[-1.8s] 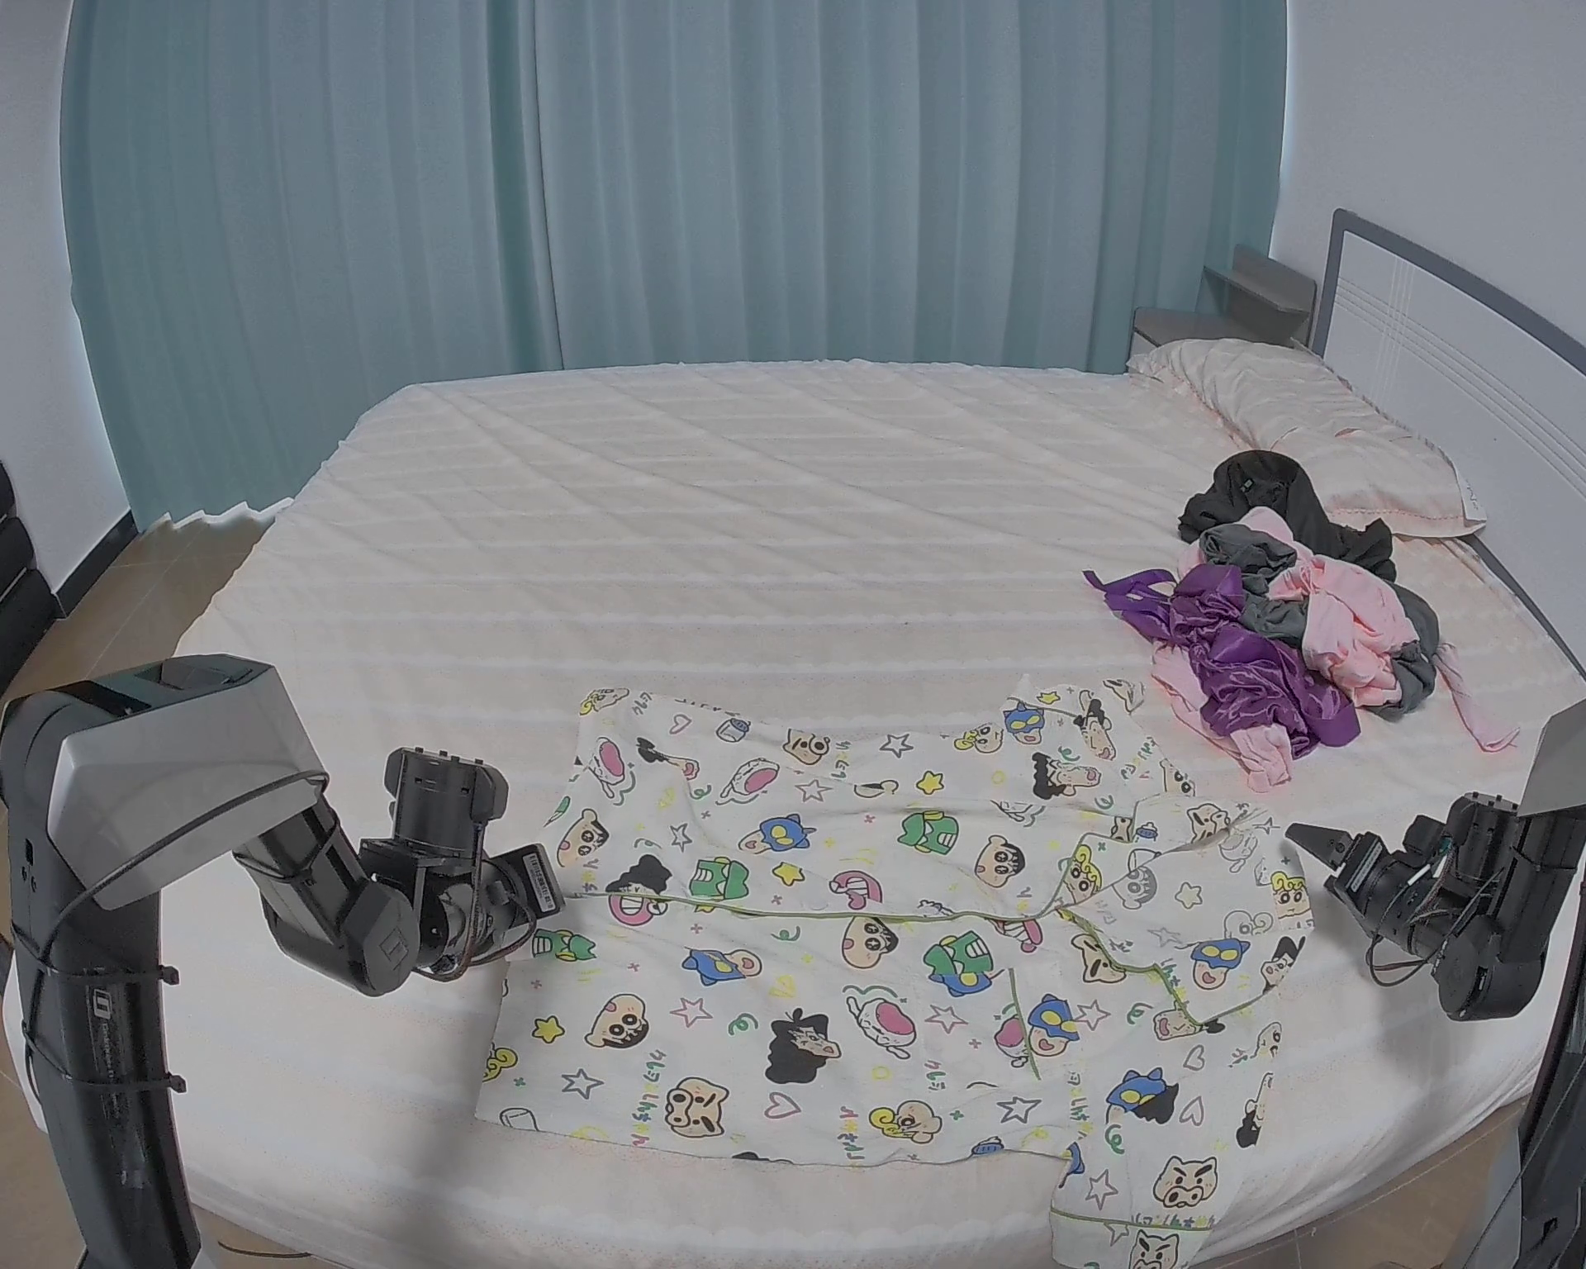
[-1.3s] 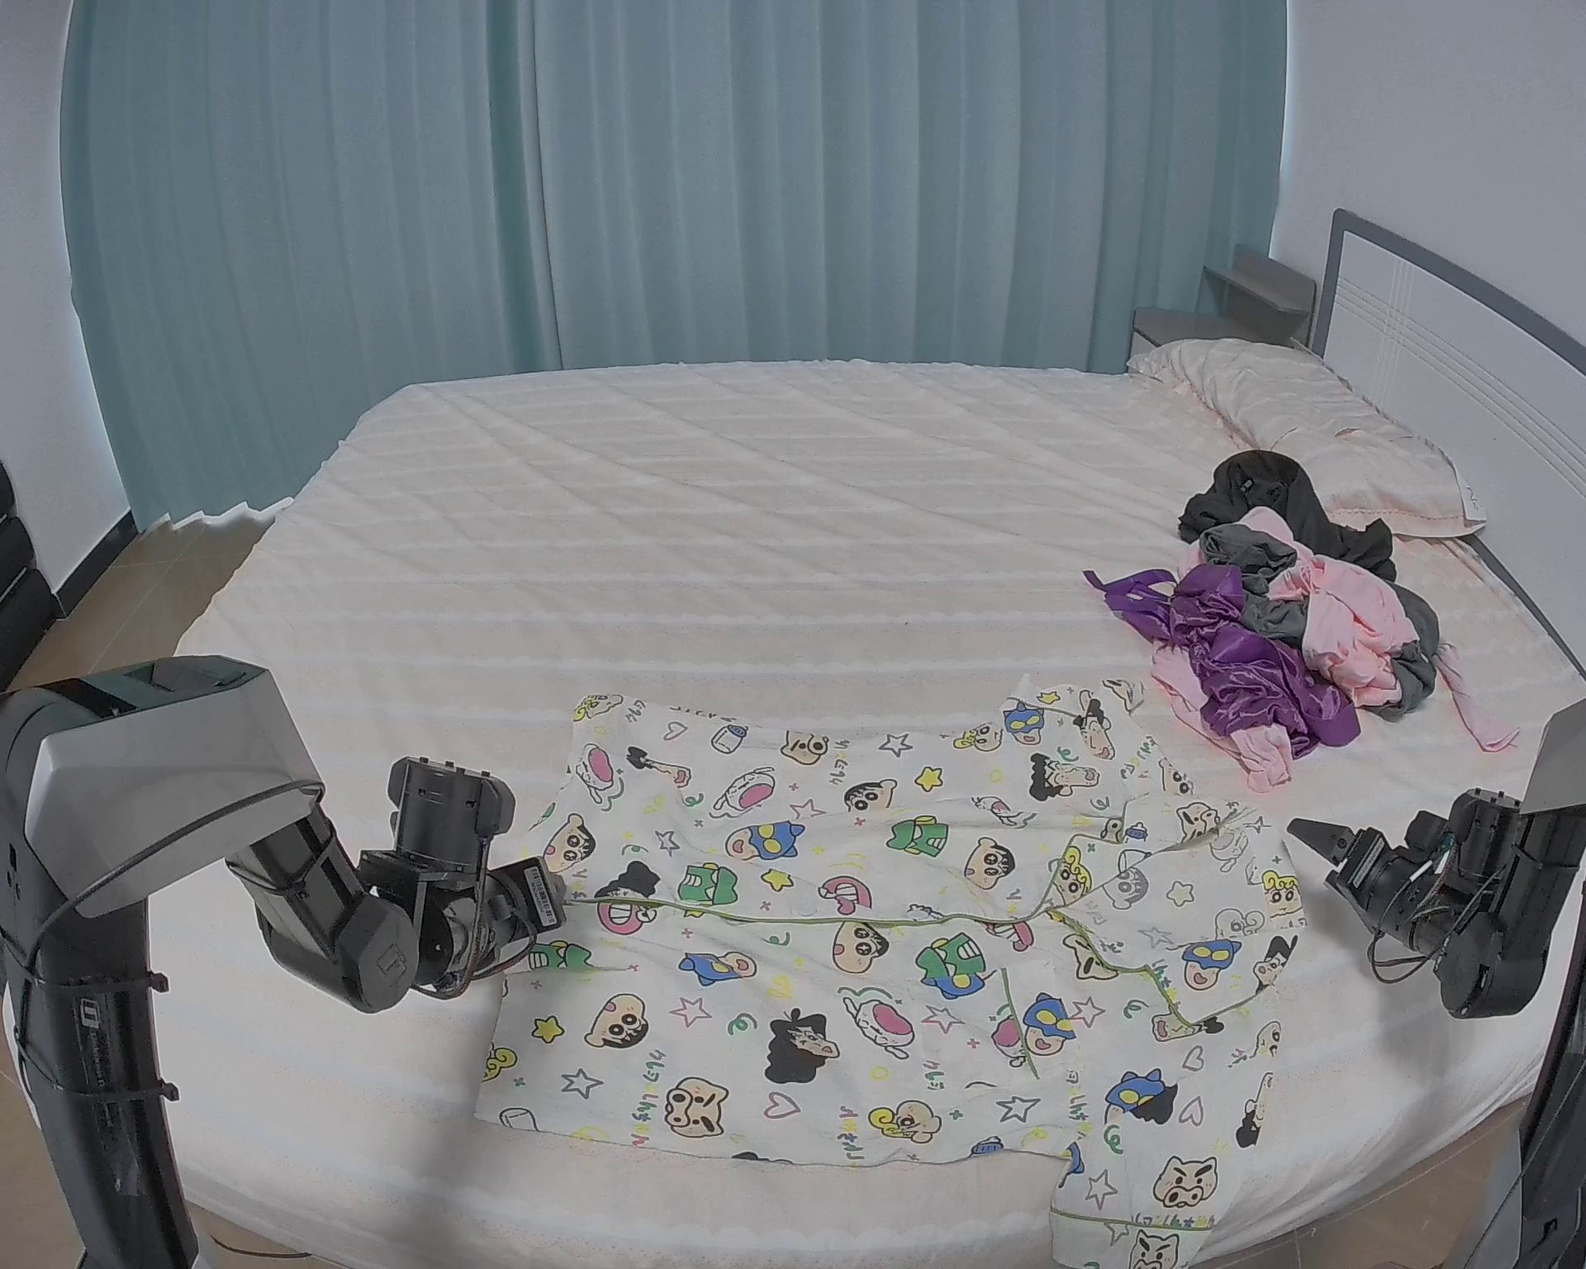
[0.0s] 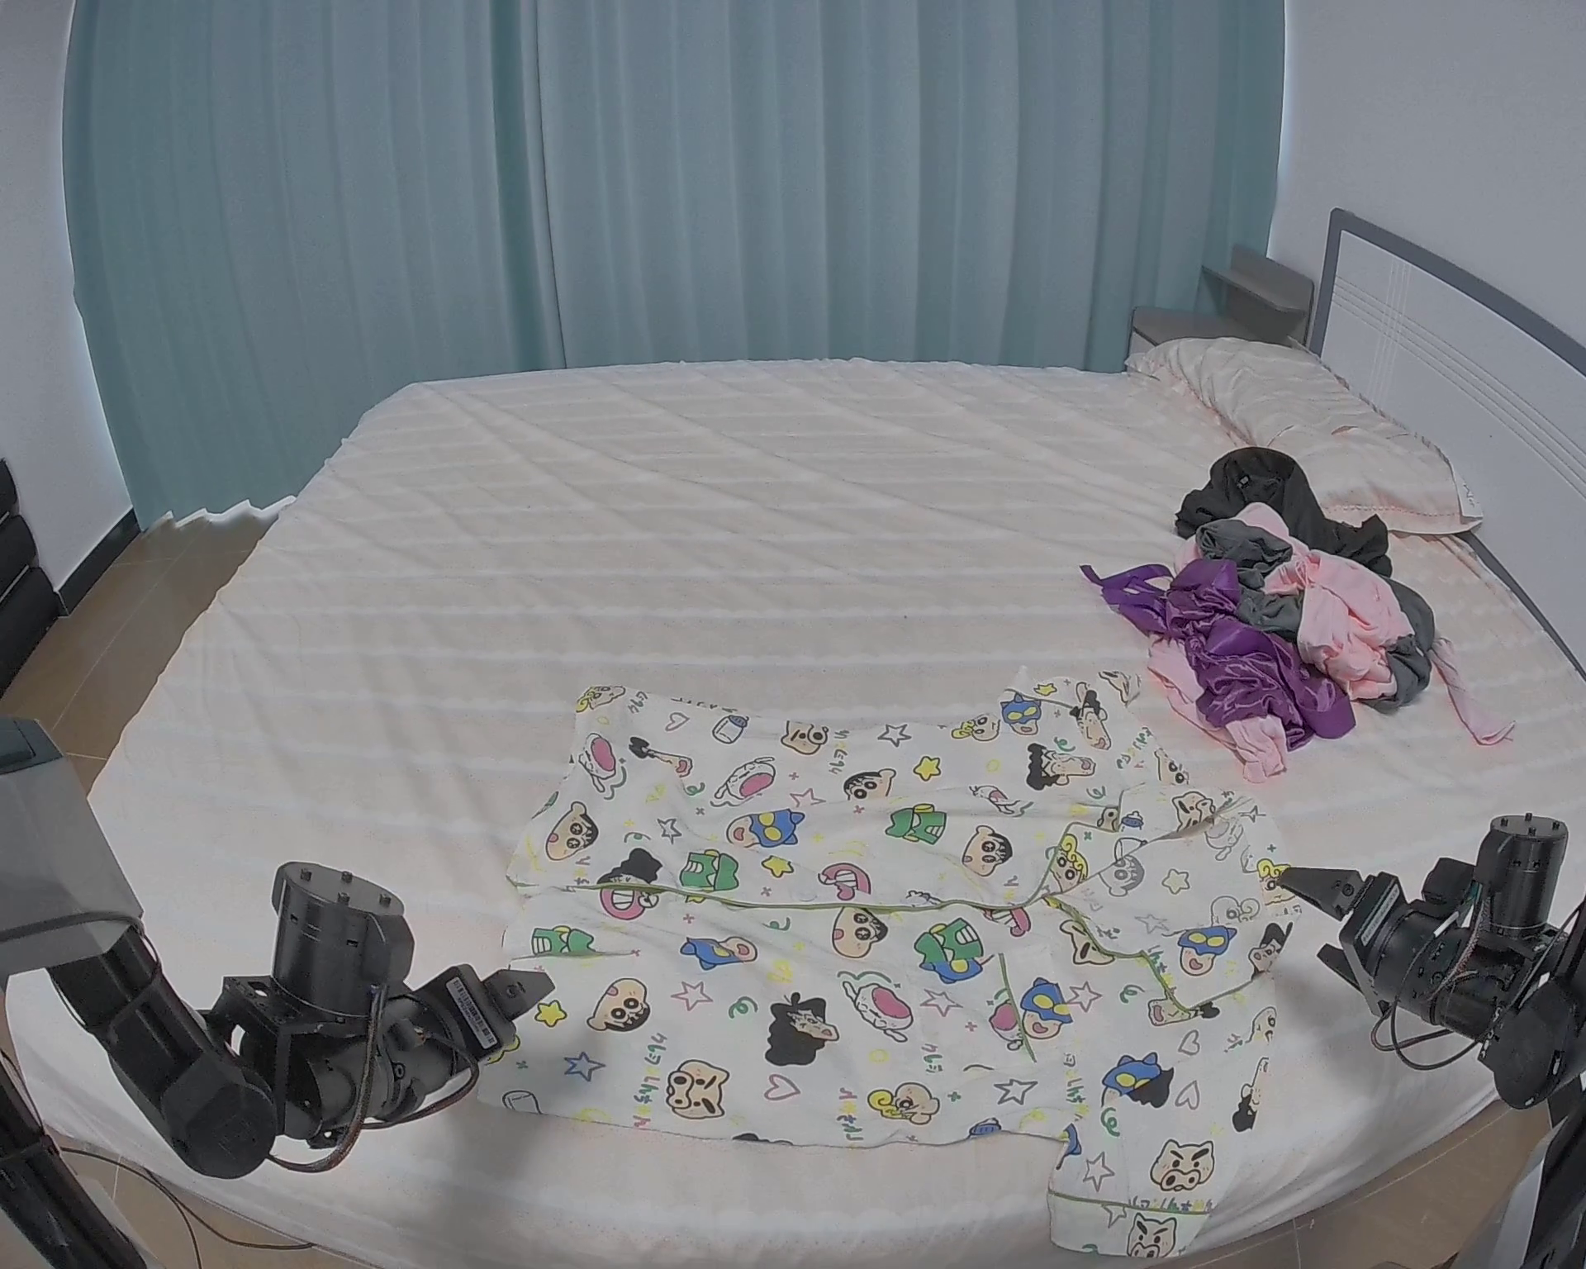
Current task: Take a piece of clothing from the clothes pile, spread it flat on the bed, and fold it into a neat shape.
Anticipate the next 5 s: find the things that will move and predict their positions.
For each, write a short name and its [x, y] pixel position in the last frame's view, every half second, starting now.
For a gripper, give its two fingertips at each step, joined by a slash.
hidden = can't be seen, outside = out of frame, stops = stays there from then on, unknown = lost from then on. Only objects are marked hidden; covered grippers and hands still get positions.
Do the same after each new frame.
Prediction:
white cartoon-print pajama shirt: [897, 934] [899, 918] [901, 902] [901, 892] [899, 892] [896, 886] [895, 882] [895, 883] [895, 884] [894, 890] [891, 913]
robot's left gripper: [448, 1042]/[544, 984] [483, 1096]/[583, 1043] [512, 1076]/[601, 1008] [551, 1036]/[556, 1032] [528, 1046]/[532, 1043] [526, 1071]/[530, 1068] [529, 1075]/[534, 1072] [530, 1076]/[534, 1073] [532, 1077]/[536, 1075] [526, 1067]/[530, 1064] [506, 1142]/[511, 1140]
robot's right gripper: [1287, 876]/[1325, 949] [1276, 890]/[1319, 960] [1227, 985]/[1289, 1038] [1190, 989]/[1258, 1034] [1204, 1022]/[1224, 1033] [1225, 916]/[1228, 919] [1199, 914]/[1261, 956] [1191, 1006]/[1263, 1033] [1155, 1074]/[1208, 1083] [1208, 1113]/[1212, 1114] [1245, 1124]/[1250, 1124]

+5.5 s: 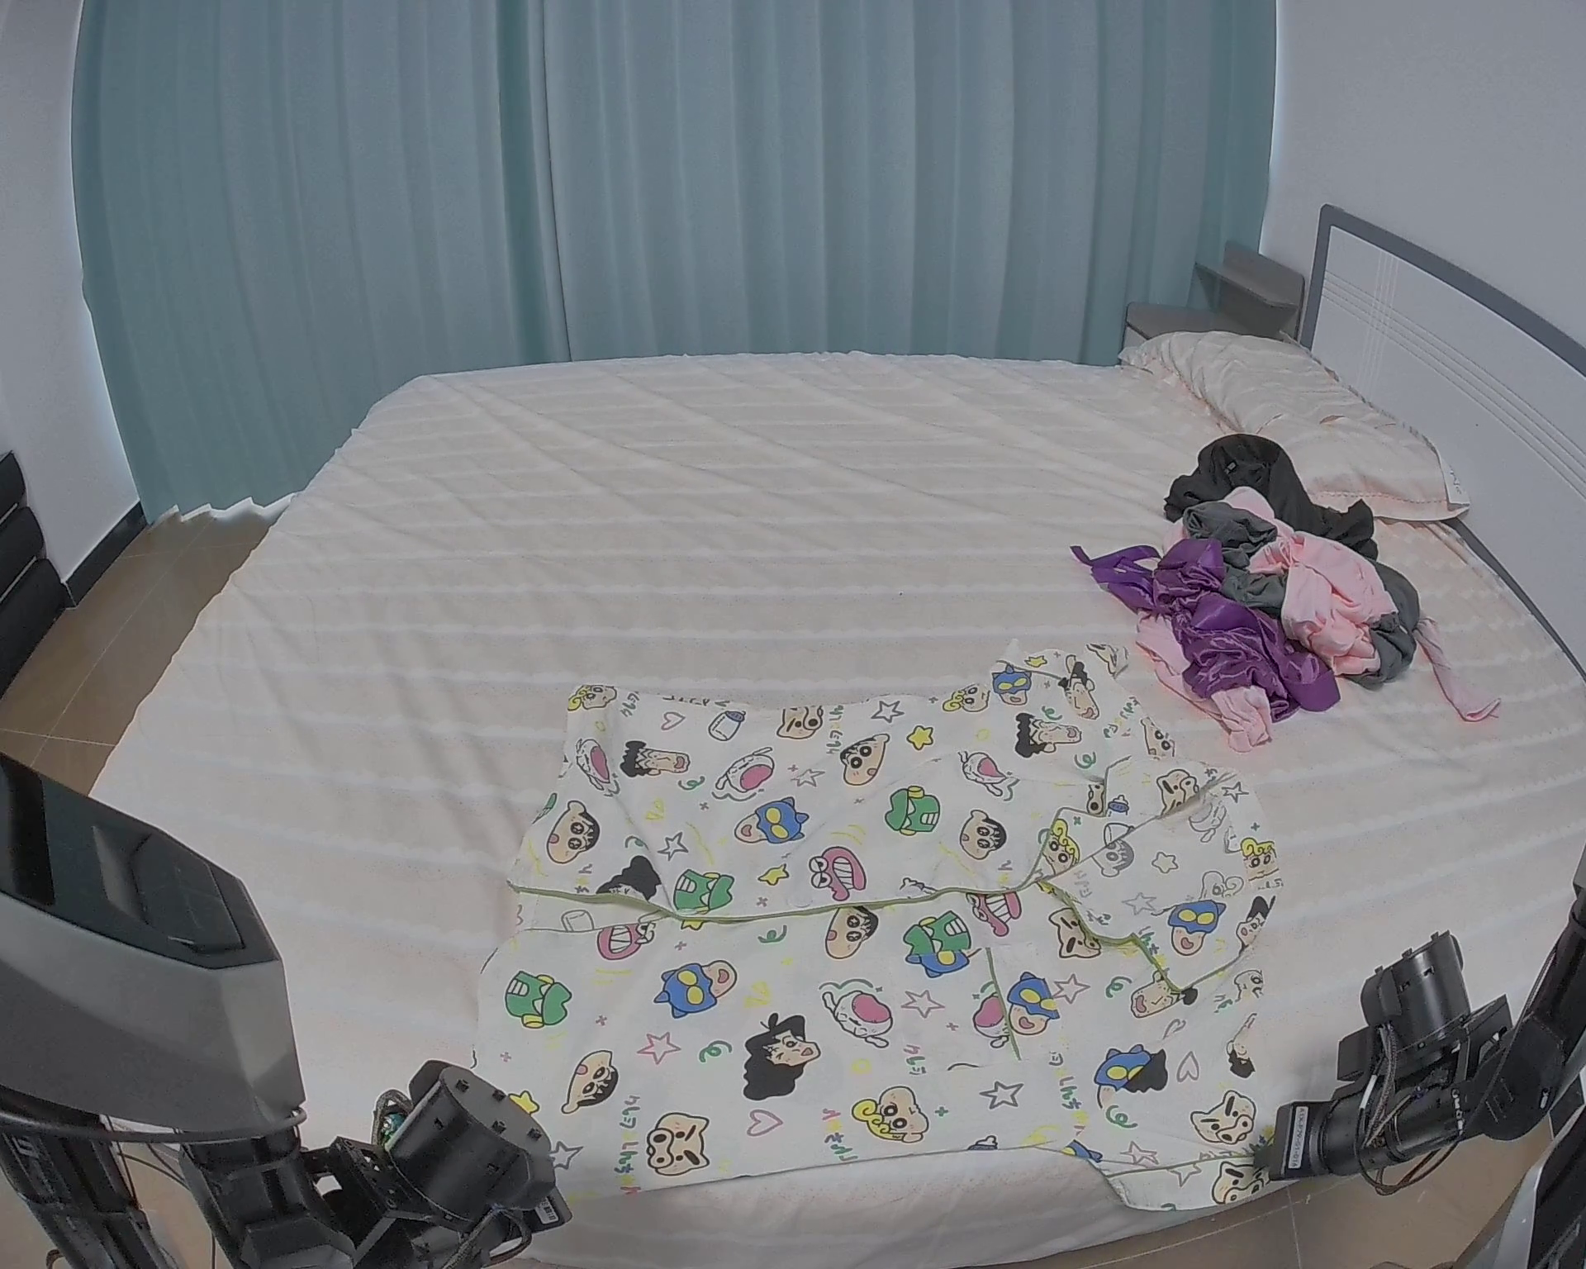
robot's left gripper: [515, 1185]/[521, 1183] [445, 1188]/[558, 1156] [409, 981]/[515, 929] [452, 934]/[561, 906] [462, 958]/[568, 933] [509, 952]/[515, 951] [508, 914]/[513, 912] [499, 906]/[503, 904] [500, 891]/[504, 890] [451, 916]/[552, 875] [417, 895]/[521, 849]
robot's right gripper: [1261, 1158]/[1266, 1158] [1218, 1149]/[1311, 1147] [1236, 1059]/[1325, 1071] [1236, 1022]/[1322, 1040] [1231, 1030]/[1318, 1045] [1228, 1034]/[1316, 1048] [1229, 1034]/[1317, 1048] [1230, 1033]/[1318, 1048] [1231, 1034]/[1318, 1048] [1235, 1036]/[1323, 1050] [1230, 1049]/[1318, 1063]

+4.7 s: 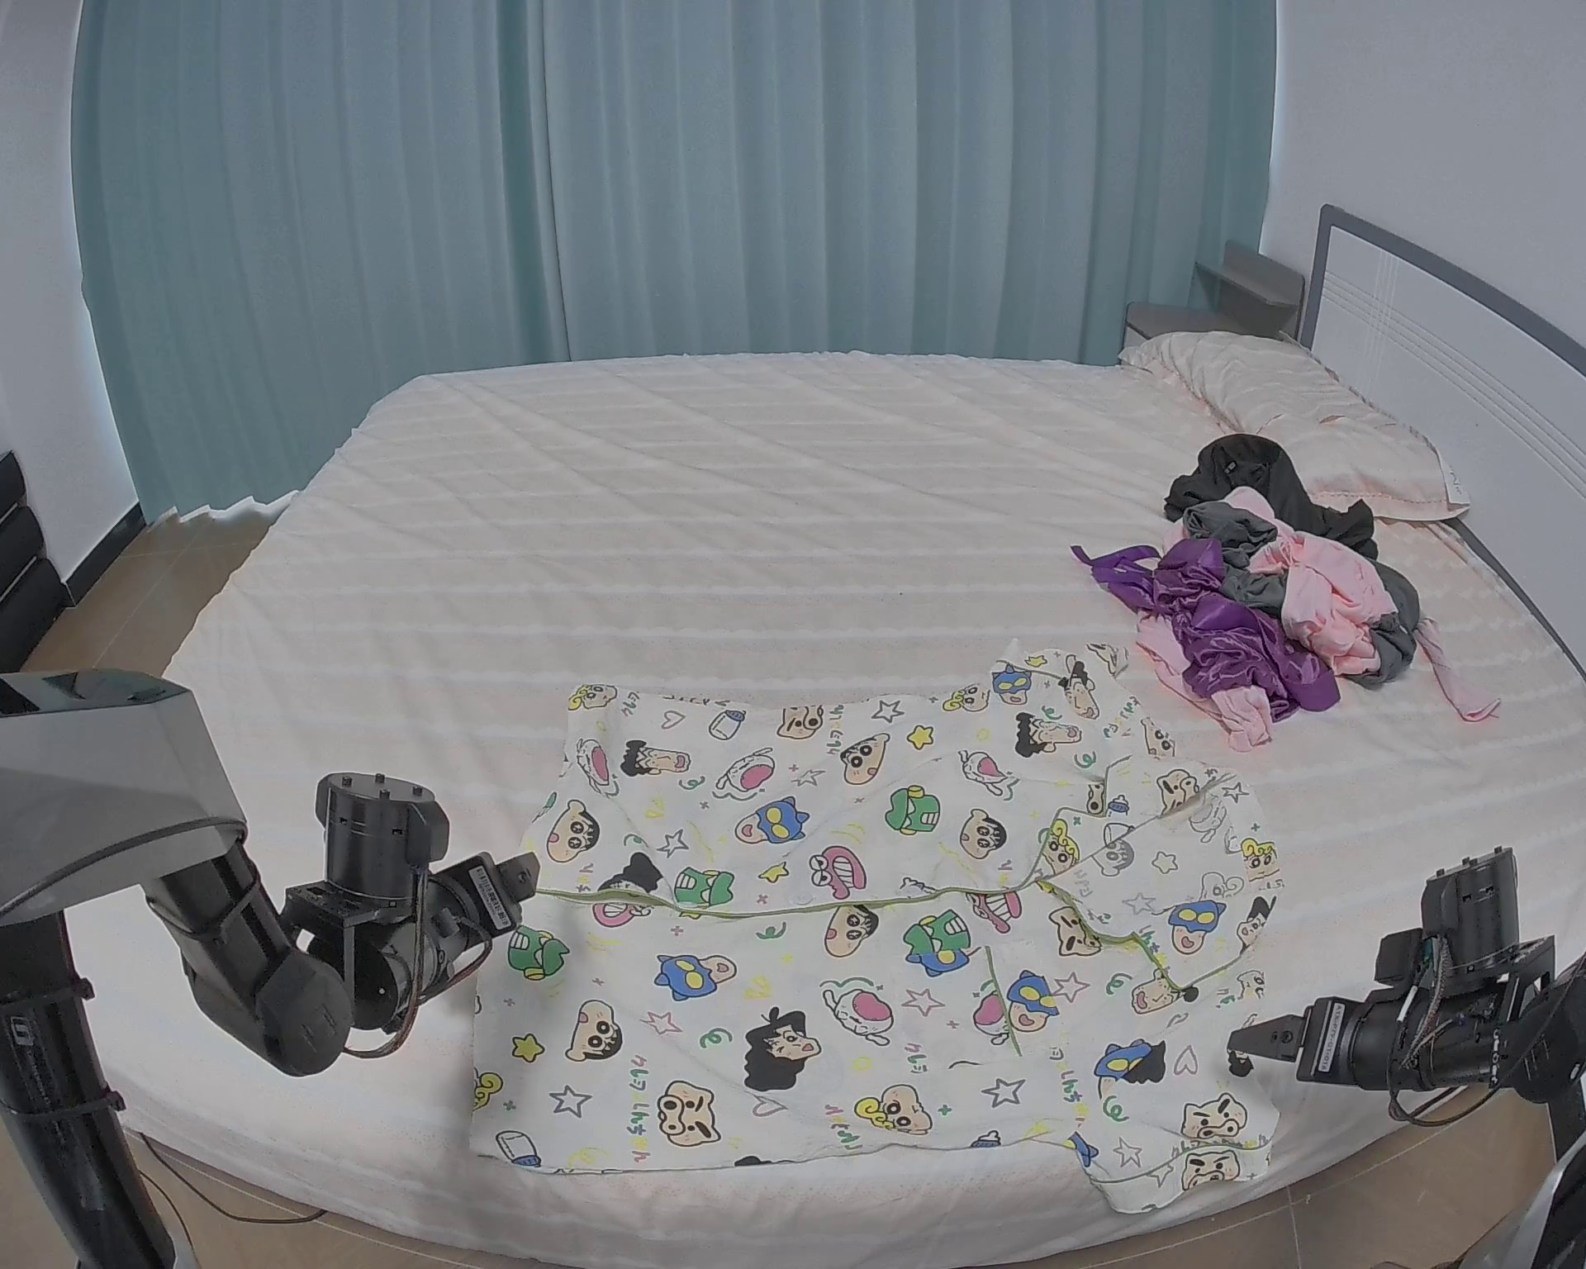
white cartoon-print pajama shirt: [885, 929] [885, 938] [883, 976] [861, 983] stops
robot's left gripper: [428, 907]/[531, 864] [418, 889]/[521, 842] [423, 898]/[525, 848] [431, 904]/[533, 855] [438, 913]/[537, 858] [445, 932]/[532, 860] [457, 956]/[539, 879] stops
robot's right gripper: [1235, 1039]/[1322, 1053] [1229, 1051]/[1316, 1065] [1229, 1049]/[1316, 1063] [1227, 1029]/[1314, 1045] [1213, 831]/[1285, 886] [1154, 630]/[1213, 717] [1099, 645]/[1158, 724] [1063, 650]/[1123, 722] [1088, 735]/[1093, 740] [1091, 680]/[1094, 683] [1111, 700]/[1115, 701]

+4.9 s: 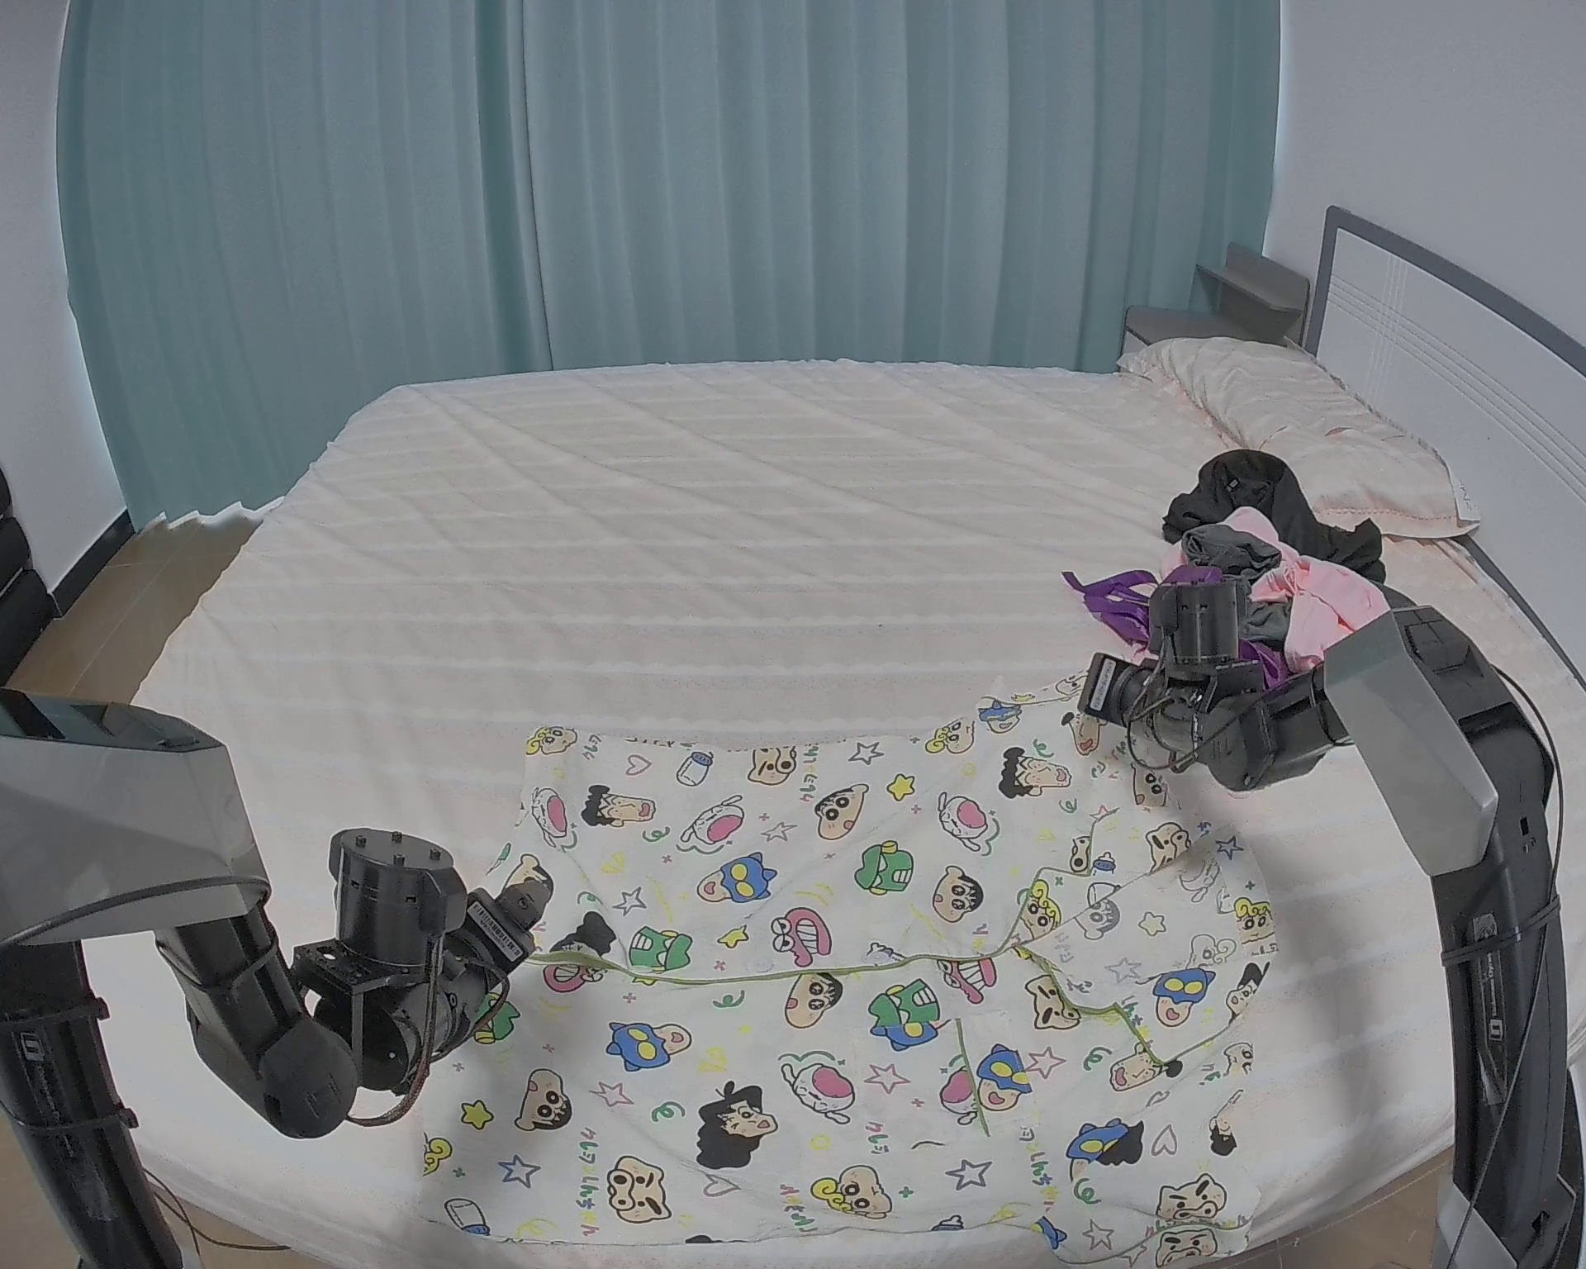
robot's left gripper: [457, 968]/[539, 893] [455, 966]/[537, 890] [423, 880]/[499, 798] [449, 777]/[528, 705] [512, 743]/[593, 689] [520, 761]/[601, 711] [530, 759]/[585, 724] [537, 733]/[541, 731] [499, 741]/[558, 707] [490, 759]/[566, 695] [564, 794]/[644, 724]
robot's right gripper: [1100, 687]/[1104, 689] [1083, 699]/[1161, 726] [1122, 701]/[1203, 742] [1186, 807]/[1266, 853] [1222, 866]/[1289, 924] [1213, 902]/[1281, 960] [1211, 908]/[1279, 965] [1207, 916]/[1275, 972] stops

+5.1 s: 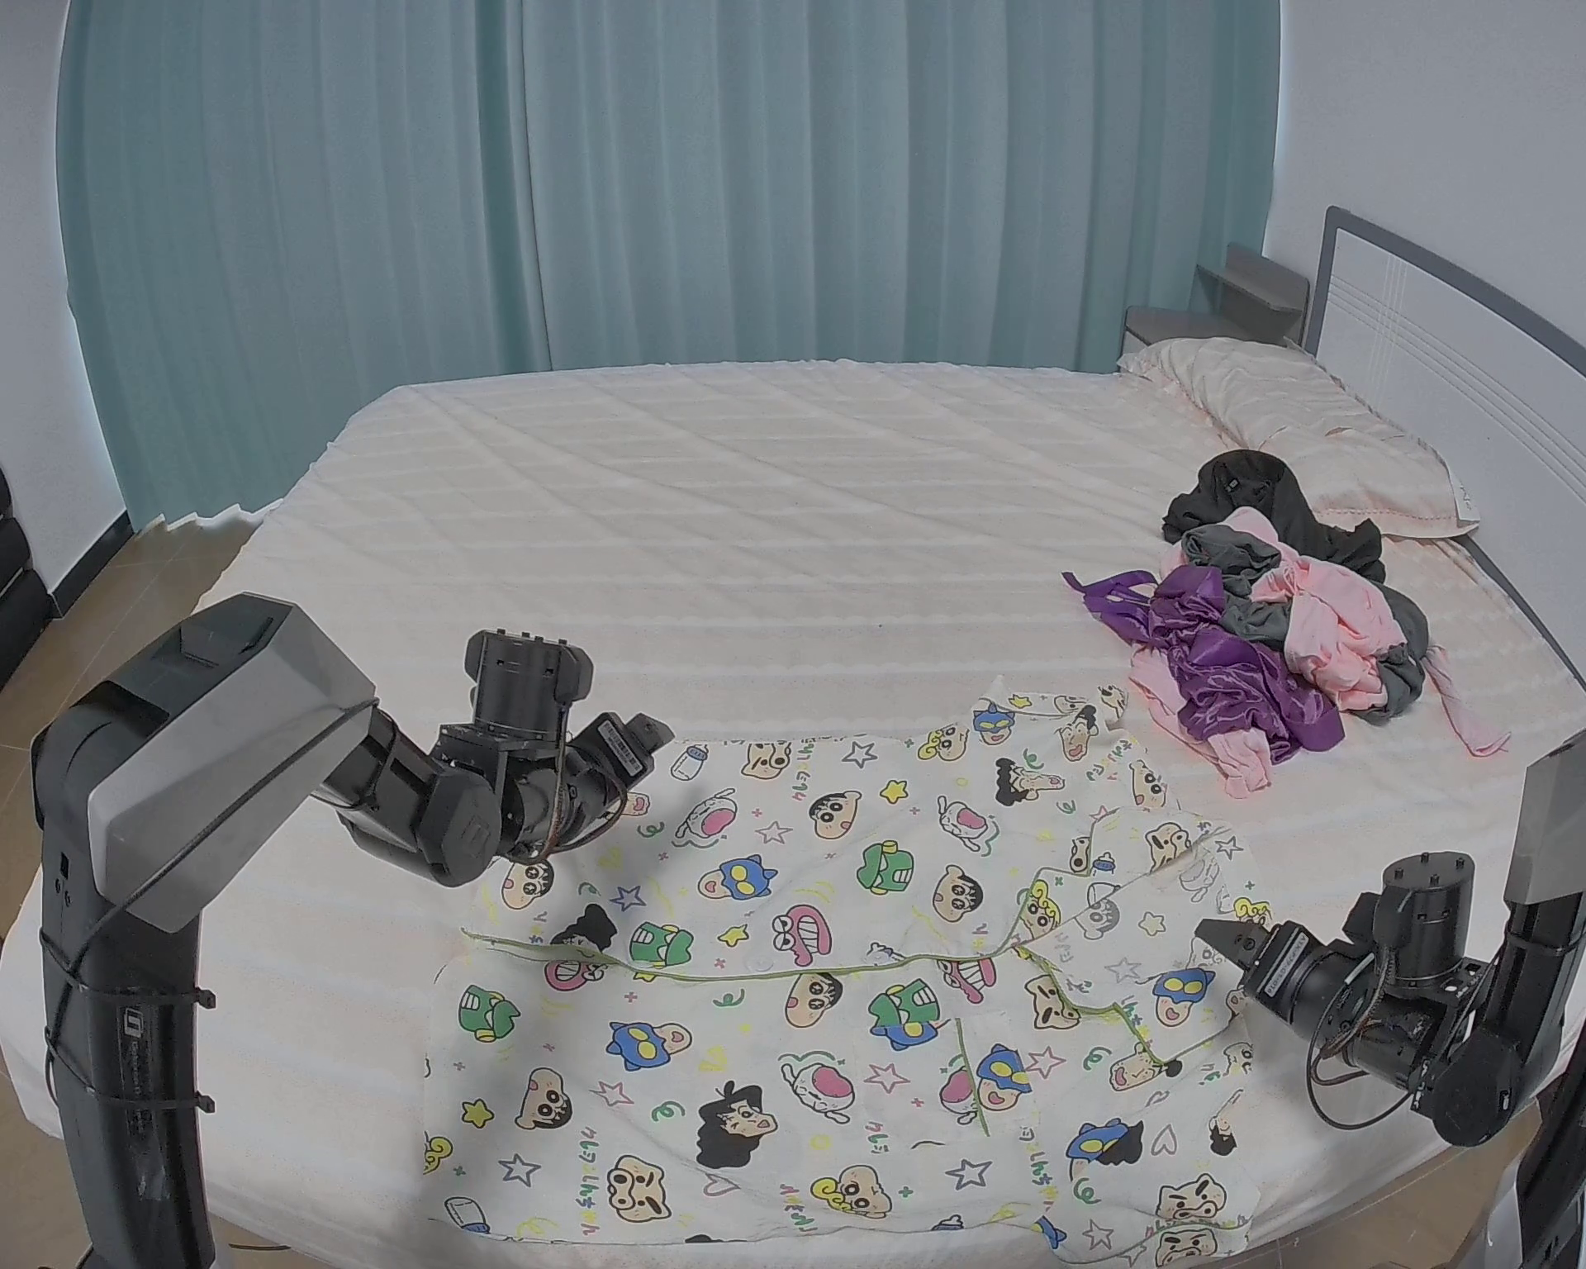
robot's left gripper: [578, 807]/[659, 738] [545, 837]/[626, 770] [490, 843]/[571, 779] [467, 848]/[549, 781] [511, 876]/[586, 800] [515, 907]/[595, 840] [449, 906]/[524, 833] [414, 886]/[482, 801] [414, 898]/[482, 814] [414, 909]/[482, 823] [427, 961]/[499, 873]
robot's right gripper: [1204, 927]/[1272, 982] [1201, 932]/[1269, 986] [1199, 937]/[1268, 991] [1207, 913]/[1272, 969] [1222, 912]/[1285, 970] [1229, 911]/[1291, 971] [1242, 883]/[1306, 929] [1220, 884]/[1264, 913] [1269, 902]/[1272, 905] [1262, 877]/[1302, 917] [1261, 863]/[1317, 916]

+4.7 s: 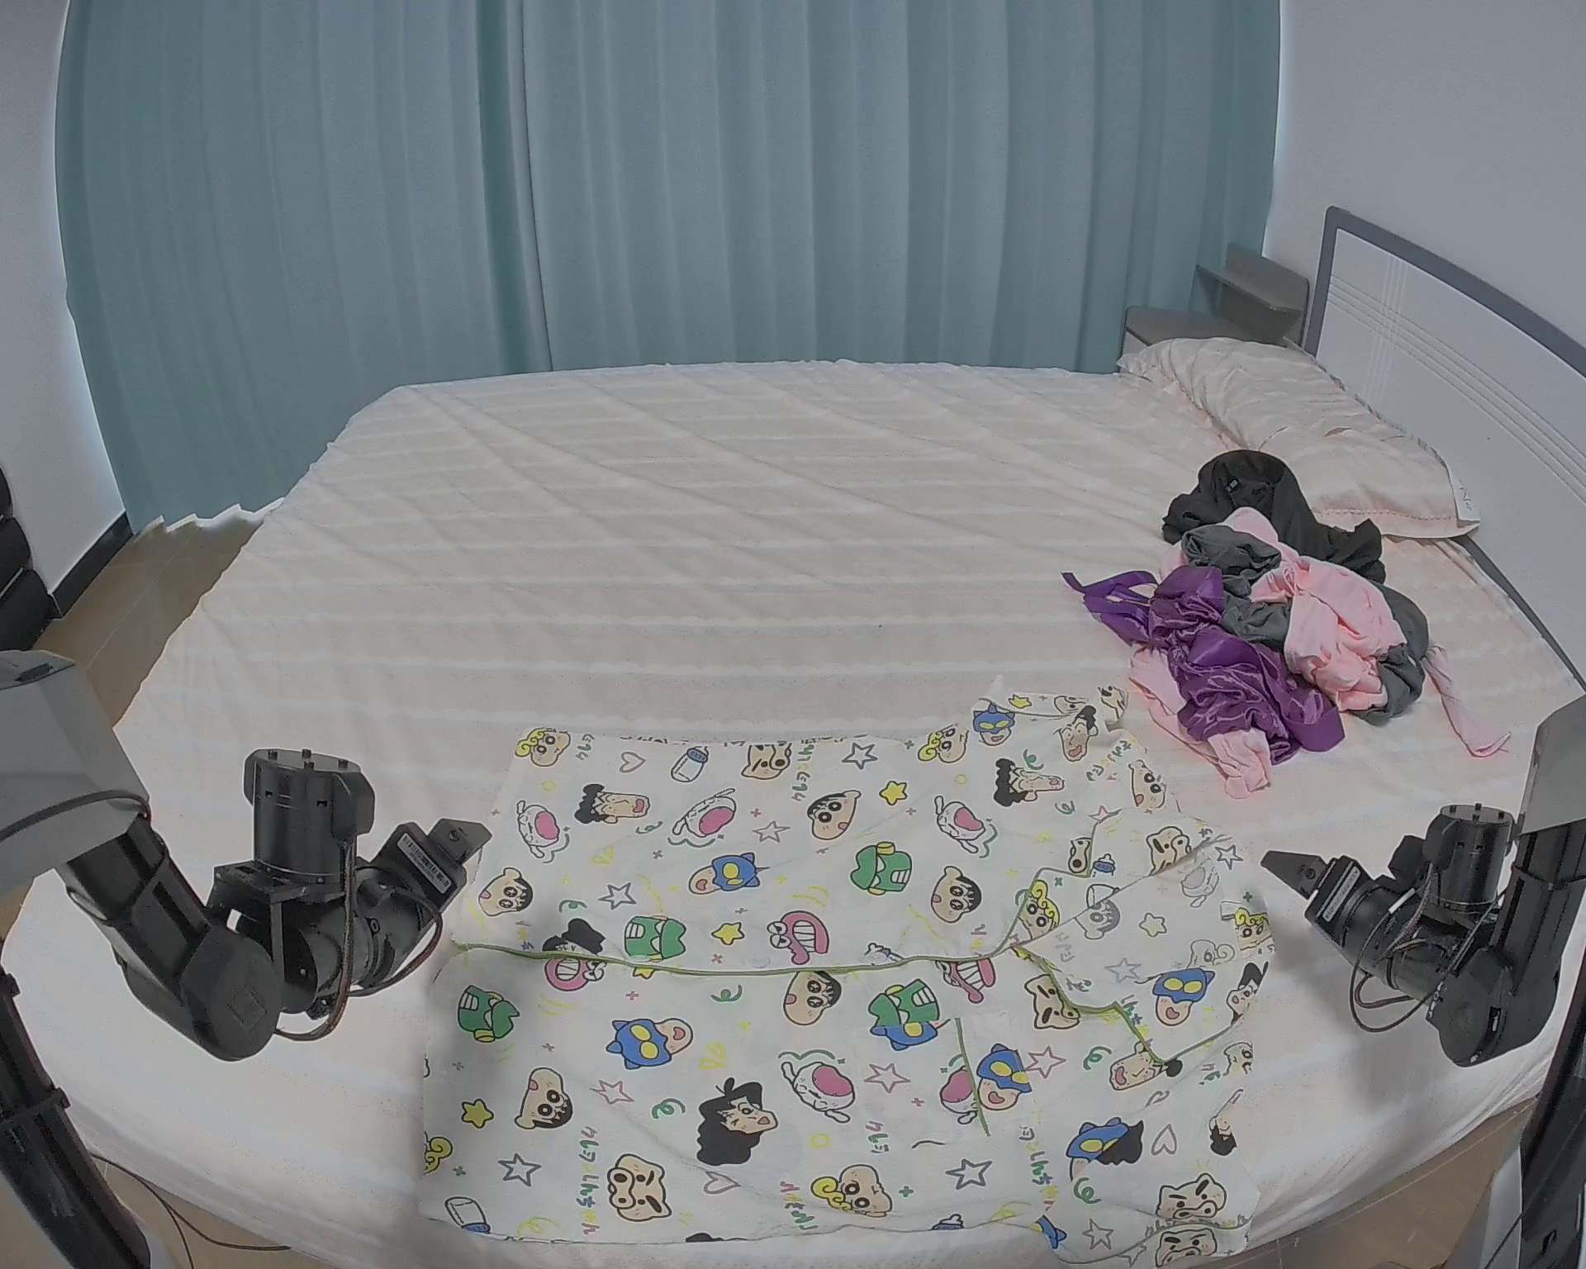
white cartoon-print pajama shirt: [848, 986] [848, 984] [851, 924] [852, 858] [854, 842] [855, 838] [855, 835] [855, 832] [855, 829] [854, 822] [853, 814]
robot's left gripper: [413, 924]/[483, 837] [433, 999]/[504, 910] [441, 1081]/[516, 995] [457, 1112]/[540, 1035] [481, 1079]/[560, 1005] [498, 1023]/[520, 1000] [482, 986]/[485, 983] stops
robot's right gripper: [1269, 860]/[1322, 915] [1254, 887]/[1309, 946] [1256, 904]/[1309, 975] [1256, 901]/[1309, 972] [1246, 904]/[1301, 974] [1235, 913]/[1292, 980] [1195, 935]/[1263, 986] [1132, 919]/[1202, 954] [1169, 862]/[1172, 864] [1163, 807]/[1183, 818] [1196, 827]/[1259, 870]

